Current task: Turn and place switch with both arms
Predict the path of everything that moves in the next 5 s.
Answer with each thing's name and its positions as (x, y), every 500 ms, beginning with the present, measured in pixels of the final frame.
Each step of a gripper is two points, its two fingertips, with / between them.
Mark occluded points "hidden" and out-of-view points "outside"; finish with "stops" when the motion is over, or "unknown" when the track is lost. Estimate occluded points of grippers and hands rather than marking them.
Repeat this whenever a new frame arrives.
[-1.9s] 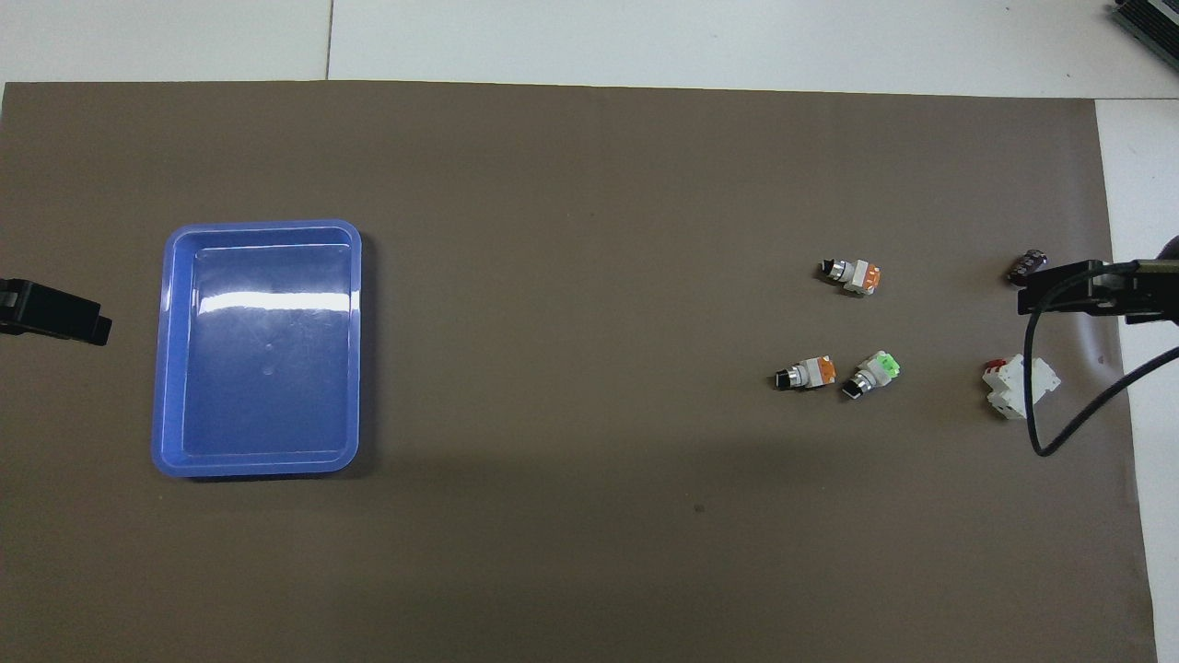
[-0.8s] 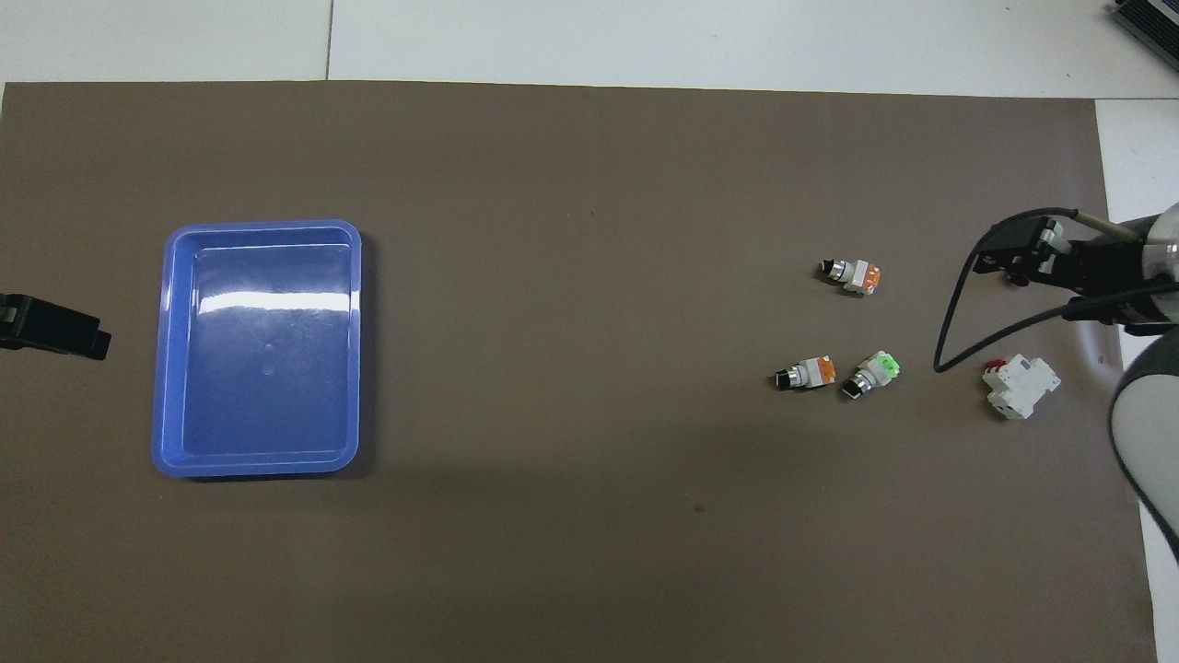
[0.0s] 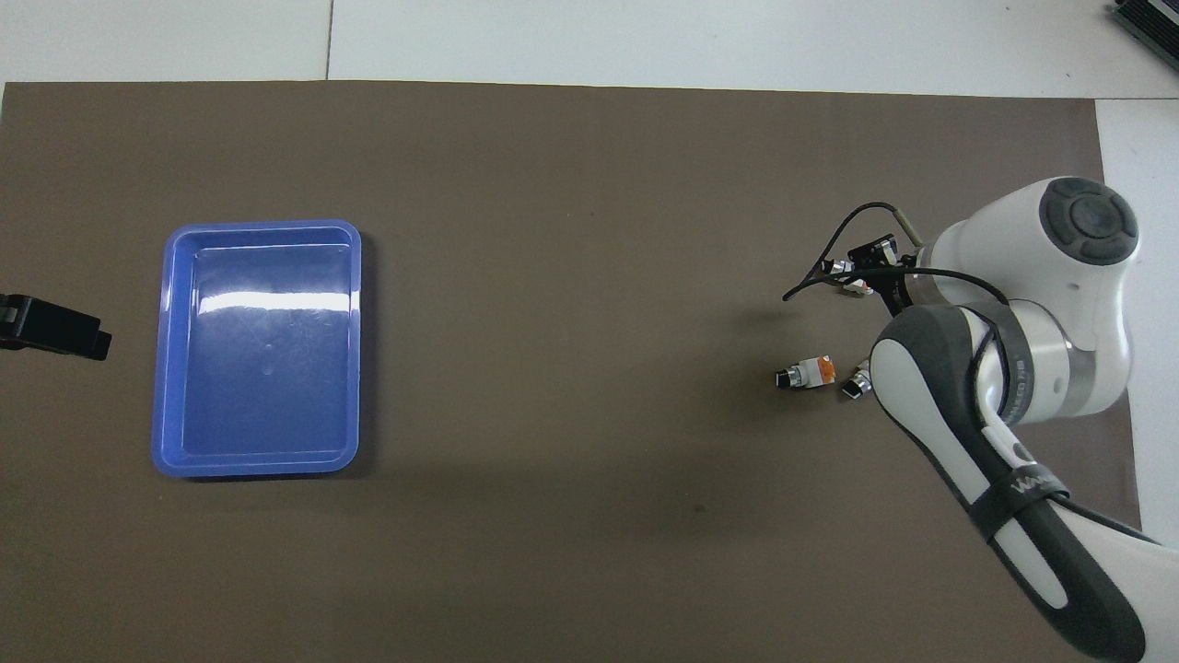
rotary switch with black knob and orange-green contacts: (805, 374) (805, 374) (805, 374) (802, 362) (756, 313) (667, 262) (534, 285) (431, 319) (418, 324) stops
robot's left gripper: (93, 345)/outside (93, 345)/outside (93, 345)/outside (93, 345)/outside (93, 345)/outside (93, 345)/outside (101, 346)/outside (198, 360)/(118, 343) (234, 375)/(175, 346) (235, 373)/(199, 340) (293, 371)/(253, 328)
robot's right gripper: (898, 338)/(863, 274) (851, 378)/(825, 316) (824, 394)/(802, 335) (808, 370)/(802, 343) (775, 338)/(771, 308) (675, 275)/(676, 237) (527, 291)/(529, 247) (426, 353)/(423, 306) stops

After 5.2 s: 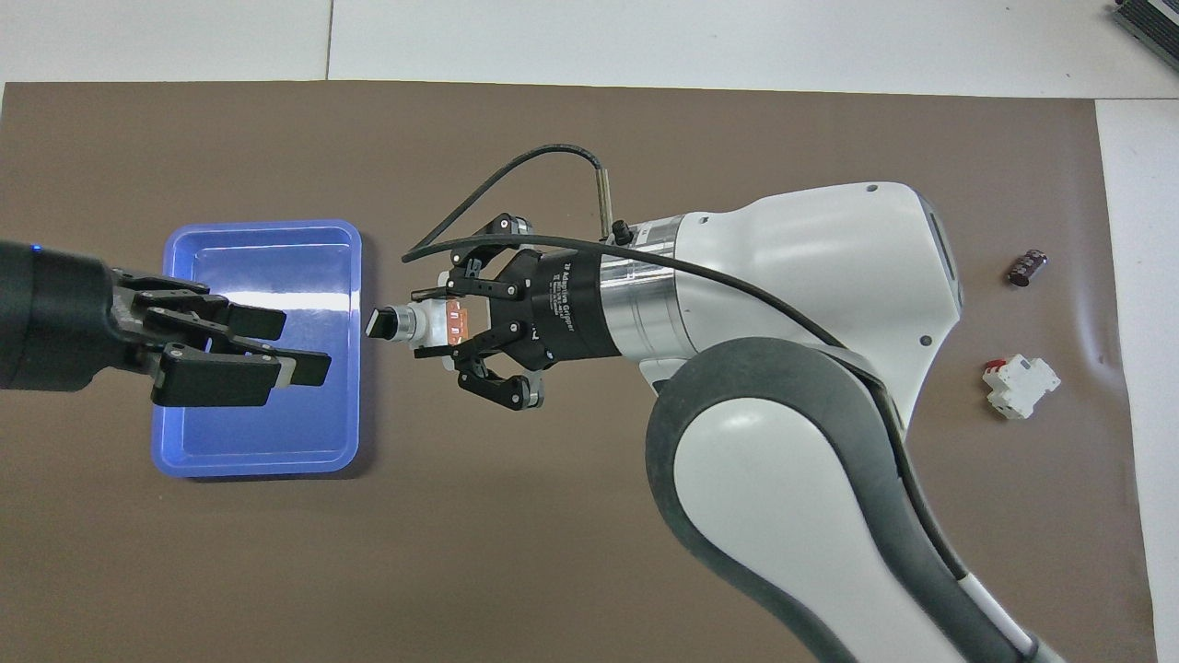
robot's left gripper: (319, 366)/(277, 325) (378, 323)/(338, 293) (388, 324)/(365, 307) (383, 321)/(374, 314) (387, 336)/(376, 328) (387, 335)/(380, 332) (387, 343)/(379, 344) (392, 337)/(385, 345) (397, 327)/(393, 339) (400, 315)/(400, 329) (397, 313)/(398, 327)

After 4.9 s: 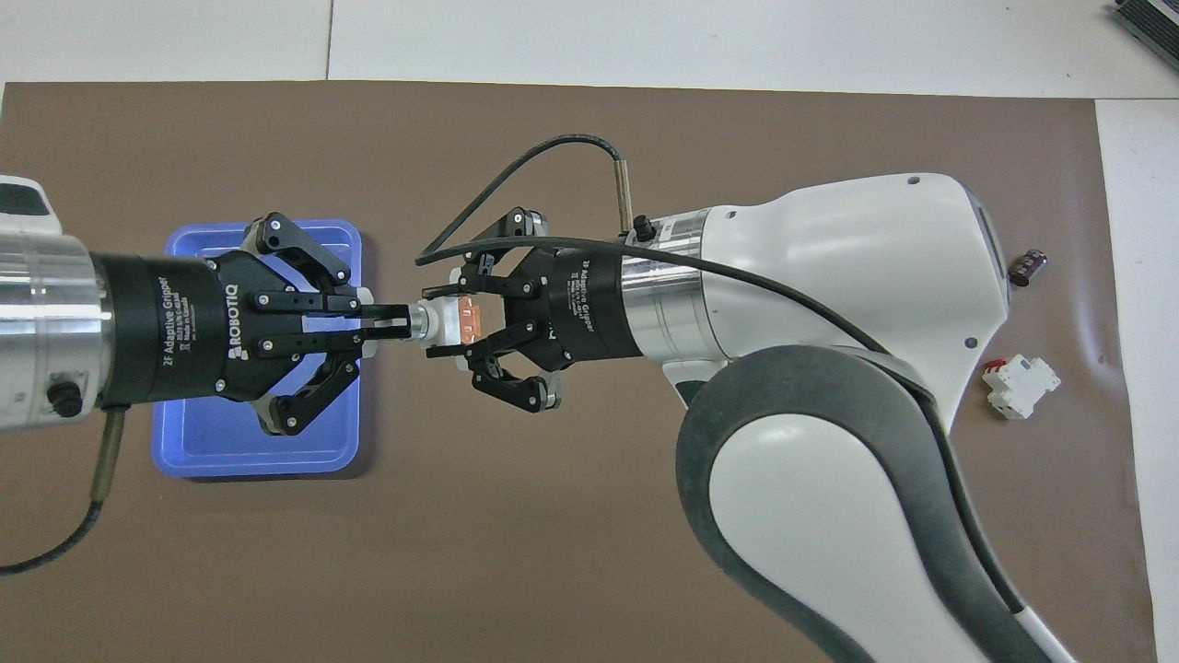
rotary switch with black knob and orange-green contacts: (435, 322) (429, 319) (421, 317) (390, 336) (326, 398) (301, 401) (304, 396) (323, 411) stops
robot's left gripper: (397, 313)/(398, 327) (395, 312)/(396, 326) (381, 305)/(383, 318) (366, 325)/(366, 337) (291, 393)/(287, 401) (271, 402)/(265, 408) (284, 384)/(263, 397) (278, 328)/(208, 349) (238, 287)/(154, 287) (154, 262)/(47, 251) (149, 294)/(42, 283)
robot's right gripper: (433, 349)/(429, 300) (431, 349)/(427, 299) (458, 385)/(444, 283) (553, 348)/(534, 233) (718, 278)/(681, 180) (894, 264)/(830, 199) (991, 272)/(897, 244) (1114, 283)/(1011, 271) (1138, 303)/(1029, 291) (1144, 325)/(1034, 320) (1148, 314)/(1038, 310)

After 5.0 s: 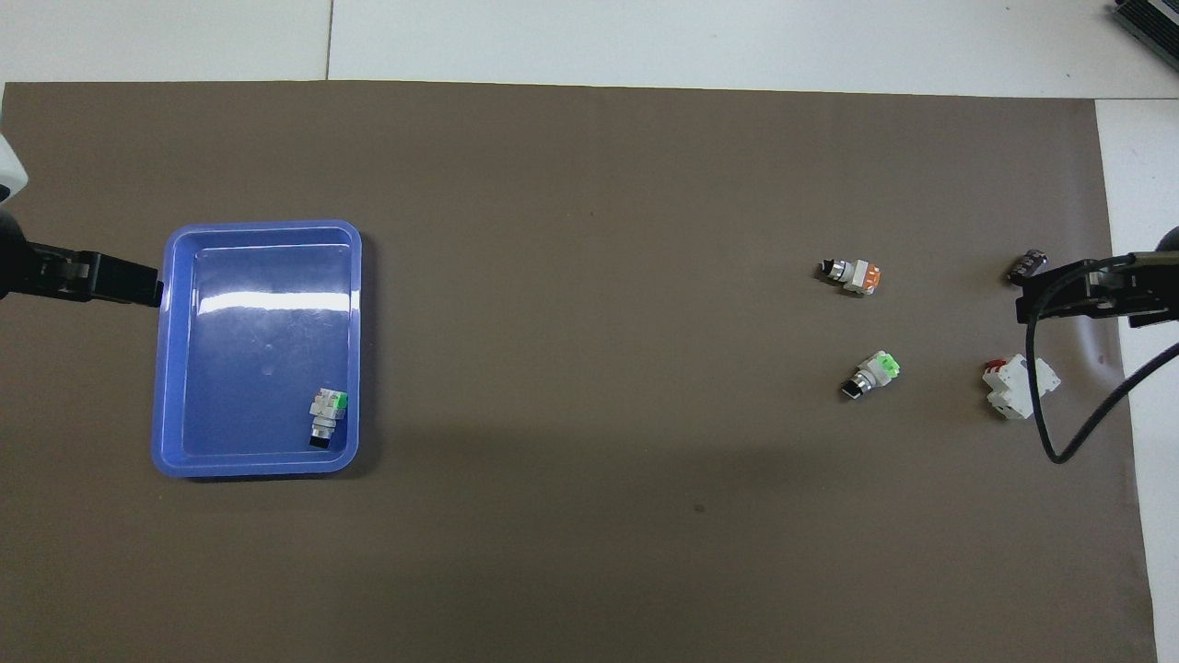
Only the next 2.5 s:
robot's left gripper: (149, 292)/(42, 281) (141, 308)/(34, 297) (131, 318)/(21, 306) (137, 330)/(26, 317) (122, 338)/(11, 328) (113, 336)/(0, 326)

